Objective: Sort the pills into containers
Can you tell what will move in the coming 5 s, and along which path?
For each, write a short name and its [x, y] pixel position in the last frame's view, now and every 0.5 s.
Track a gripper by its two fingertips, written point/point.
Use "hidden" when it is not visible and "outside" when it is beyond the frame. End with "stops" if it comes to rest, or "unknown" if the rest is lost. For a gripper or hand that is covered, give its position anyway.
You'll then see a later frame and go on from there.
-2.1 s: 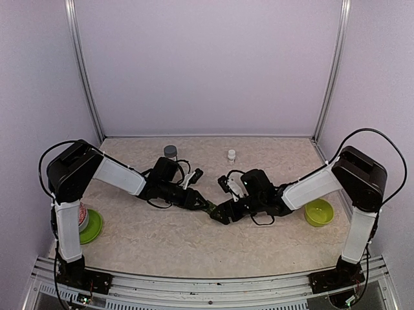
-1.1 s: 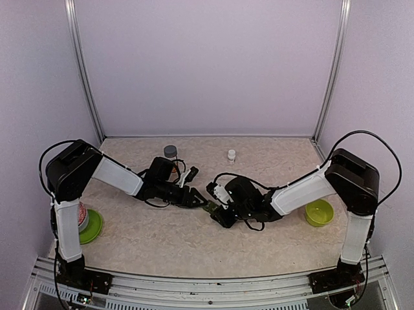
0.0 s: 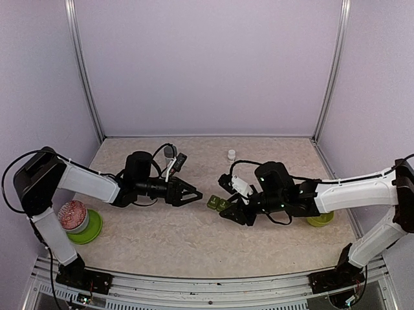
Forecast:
green pill organizer: [223, 206] [225, 211] [224, 218] [223, 222] [223, 224] [223, 224] [223, 221] stops
robot's left gripper: [196, 190]/[201, 196] [205, 194]/[199, 214] [206, 202]/[200, 222] [210, 208]/[204, 228] [212, 213]/[207, 235] [213, 213]/[210, 231] [215, 215]/[213, 229] [215, 217]/[213, 229] [215, 217]/[213, 228] stops
robot's right gripper: [221, 215]/[226, 205] [225, 221]/[228, 211] [225, 227]/[226, 217] [224, 232]/[223, 222] [224, 233]/[223, 223] [223, 233]/[223, 223] [223, 231]/[223, 221] [223, 230]/[223, 220] [223, 231]/[223, 216] [224, 230]/[226, 209] [223, 232]/[224, 216]

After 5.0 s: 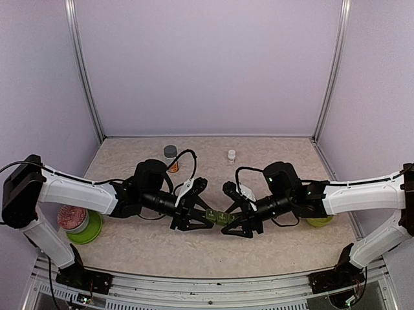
green pill organizer: [222, 218] [222, 217] [222, 217] [222, 216] [222, 215] [221, 218] [219, 222] [216, 224] [217, 221] [216, 225] [214, 228]
robot's left gripper: [214, 214]/[212, 225] [214, 212]/[212, 225] [214, 211]/[212, 224] [213, 211]/[211, 222] [210, 197]/[210, 220] [207, 194]/[210, 213] [206, 192]/[211, 210] [205, 193]/[213, 208] [203, 192]/[212, 206] [179, 178]/[193, 186] [175, 178]/[191, 184]
robot's right gripper: [223, 232]/[224, 216] [222, 229]/[223, 219] [222, 228]/[223, 219] [222, 228]/[222, 218] [222, 225]/[223, 216] [222, 228]/[224, 218] [221, 235]/[223, 225] [218, 236]/[219, 225] [219, 231]/[221, 219] [219, 238]/[222, 228] [216, 237]/[219, 227]

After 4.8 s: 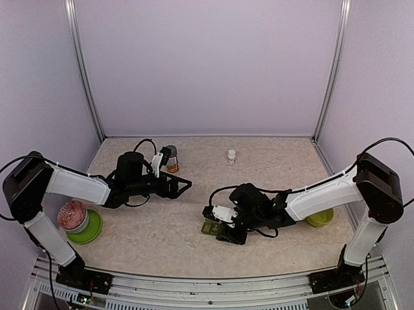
robot's right gripper: [218, 239]/[221, 229] [213, 237]/[219, 221] [221, 234]/[231, 214] [231, 224]/[243, 207] [233, 221]/[245, 205] [225, 222]/[238, 207] [214, 213]/[228, 198] [230, 181]/[248, 172] [230, 142]/[248, 138] [226, 156]/[240, 153] [229, 155]/[235, 153]

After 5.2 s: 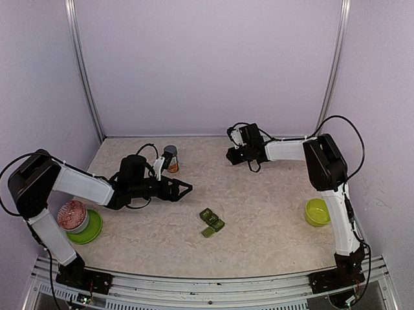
robot's left gripper: [176, 183]/[191, 187] [176, 183]/[191, 188] [178, 184]/[193, 189] [182, 185]/[197, 194] [205, 185]/[220, 198] [220, 179]/[238, 193] [223, 186]/[240, 197] [223, 190]/[239, 200] [229, 190]/[241, 198] [234, 194]/[240, 199] [235, 195]/[240, 199]
robot's right gripper: [228, 157]/[233, 155] [226, 185]/[232, 181] [229, 198]/[235, 194] [227, 197]/[242, 187] [238, 186]/[259, 175] [264, 181]/[287, 176] [269, 179]/[292, 176] [269, 179]/[291, 176] stops

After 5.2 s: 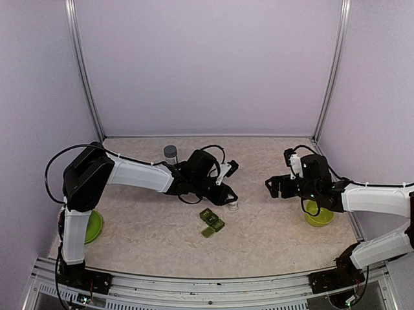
small white pill bottle: [232, 202] [235, 193] [242, 186] [245, 184] [247, 183] [247, 182] [247, 182] [247, 182] [247, 182] [244, 186] [242, 189]
robot's left gripper: [231, 196]/[236, 199] [232, 186]/[236, 189] [239, 178]/[240, 182] [241, 177]/[240, 181] [240, 174]/[239, 179] [241, 176]/[240, 181] [241, 175]/[240, 179] [237, 178]/[236, 195] [222, 166]/[229, 187] [214, 162]/[224, 184] [218, 165]/[223, 193]
robot's right gripper: [266, 182]/[288, 179] [261, 184]/[275, 174] [262, 193]/[266, 174] [254, 196]/[257, 174] [244, 193]/[248, 174] [242, 190]/[244, 177] [242, 187]/[244, 179] [241, 190]/[243, 181] [243, 187]/[245, 180] [242, 186]/[245, 179] [239, 192]/[241, 184]

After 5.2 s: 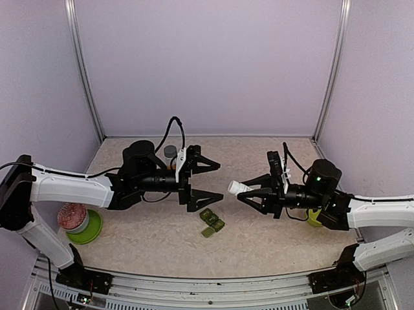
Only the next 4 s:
small white pill bottle: [241, 191] [238, 200] [237, 202] [237, 201] [240, 196] [245, 190] [246, 185] [241, 180] [238, 182]
robot's left gripper: [220, 167]/[222, 197] [230, 180]/[224, 211] [230, 190]/[225, 214] [230, 191]/[226, 209] [231, 192]/[230, 201] [237, 186]/[238, 189] [235, 174]/[239, 182] [240, 166]/[240, 179] [241, 165]/[241, 178]
robot's right gripper: [238, 197]/[239, 188] [235, 209]/[233, 201] [235, 209]/[233, 200] [235, 206]/[233, 198] [236, 205]/[235, 196] [241, 196]/[243, 187] [242, 190]/[244, 181] [235, 187]/[237, 180] [236, 185]/[238, 178]

